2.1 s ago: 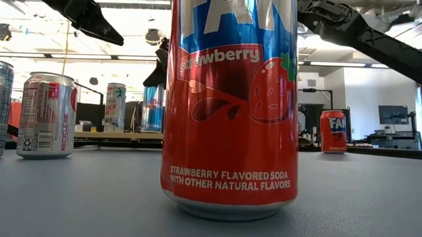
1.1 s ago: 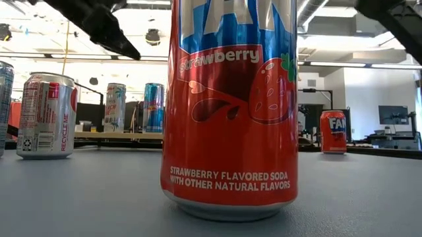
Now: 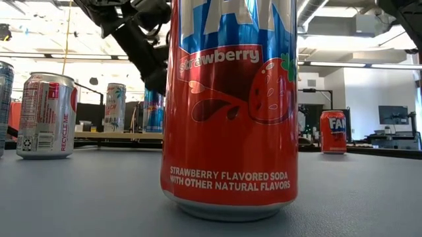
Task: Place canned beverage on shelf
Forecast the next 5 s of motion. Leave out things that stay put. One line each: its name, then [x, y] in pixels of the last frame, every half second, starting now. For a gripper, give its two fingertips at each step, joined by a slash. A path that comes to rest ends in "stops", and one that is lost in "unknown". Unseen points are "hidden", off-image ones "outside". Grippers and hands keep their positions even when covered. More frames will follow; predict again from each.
blue Red Bull can: [154, 108] [153, 108] [150, 108] [145, 109] [143, 110] [140, 111] stops
robot's left gripper: [175, 98]/[175, 98] [168, 102]/[168, 102] [159, 110]/[159, 110] [152, 110]/[152, 110] [149, 112]/[149, 112] [150, 111]/[150, 111] [162, 65]/[162, 65] [141, 35]/[141, 35] [139, 33]/[139, 33] [138, 28]/[138, 28] [139, 27]/[139, 27]
robot's right gripper: [243, 37]/[243, 40] [255, 30]/[255, 30] [254, 24]/[254, 24] [250, 24]/[250, 24] [250, 24]/[250, 24] [250, 23]/[250, 23] [247, 20]/[247, 20] [258, 52]/[258, 52] [286, 80]/[286, 80] [305, 70]/[305, 70] [336, 54]/[336, 54]

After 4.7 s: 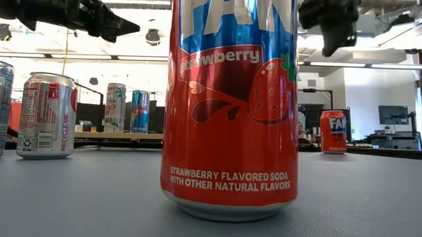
robot's left gripper: [138, 27]/[138, 27] [130, 18]/[130, 18] [116, 17]/[116, 17] [119, 38]/[119, 38] [119, 50]/[119, 50] [118, 57]/[118, 57] [117, 66]/[117, 66] [116, 71]/[116, 70] [110, 88]/[109, 88] [107, 95]/[106, 95] [100, 106]/[99, 106]
robot's right gripper: [326, 57]/[326, 57] [313, 54]/[313, 55] [289, 71]/[293, 76] [303, 98]/[314, 100] [317, 105]/[330, 105] [321, 115]/[335, 114] [323, 121]/[337, 120] [326, 123]/[340, 123] [323, 116]/[333, 116] [297, 91]/[306, 94] [251, 34]/[257, 41]

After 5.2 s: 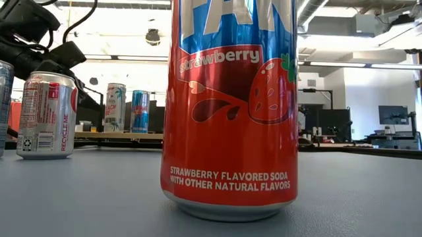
orange-red Fanta can: hidden hidden [172, 98] [159, 108] stops
robot's right gripper: [235, 15]/[240, 24] [192, 36]/[198, 45] [162, 72]/[169, 78] [154, 85]/[162, 89] [154, 86]/[165, 92] [157, 63]/[168, 70] [161, 43]/[160, 53] [173, 35]/[164, 45] [176, 47]/[168, 55] [154, 41]/[154, 52] [152, 56]/[155, 64]

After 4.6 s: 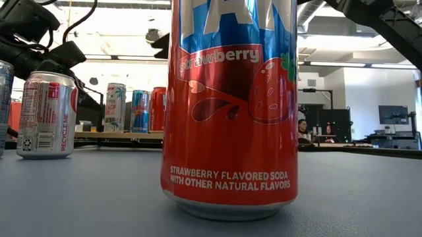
robot's right gripper: [153, 46]/[155, 56] [152, 56]/[154, 63] [156, 77]/[159, 82] [156, 85]/[160, 89] [157, 87]/[161, 91] [158, 90]/[164, 95] [155, 87]/[165, 92] [152, 76]/[161, 81] [160, 79]/[165, 84] [162, 83]/[165, 87] [160, 89]/[163, 92]

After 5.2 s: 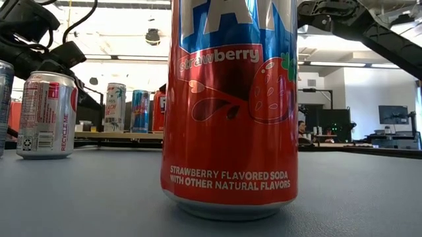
robot's right gripper: [160, 89]/[163, 92] [161, 90]/[166, 93] [163, 92]/[171, 95] [164, 93]/[172, 96] [159, 73]/[166, 78] [206, 51]/[211, 56] [236, 82]/[239, 88] [255, 60]/[252, 72] [275, 30]/[266, 49] [270, 64]/[262, 77] [266, 75]/[258, 84]

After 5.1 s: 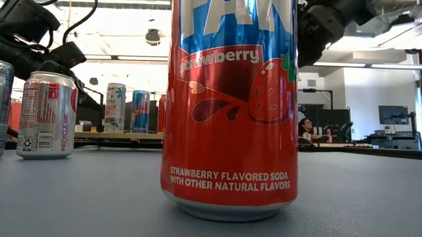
robot's right gripper: [266, 80]/[259, 88] [266, 87]/[256, 97] [259, 67]/[252, 77] [269, 77]/[265, 86] [270, 111]/[267, 114] [271, 103]/[269, 108] [241, 49]/[240, 54] [194, 50]/[195, 54] [189, 89]/[192, 91] [195, 103]/[198, 104] [200, 108]/[201, 108]

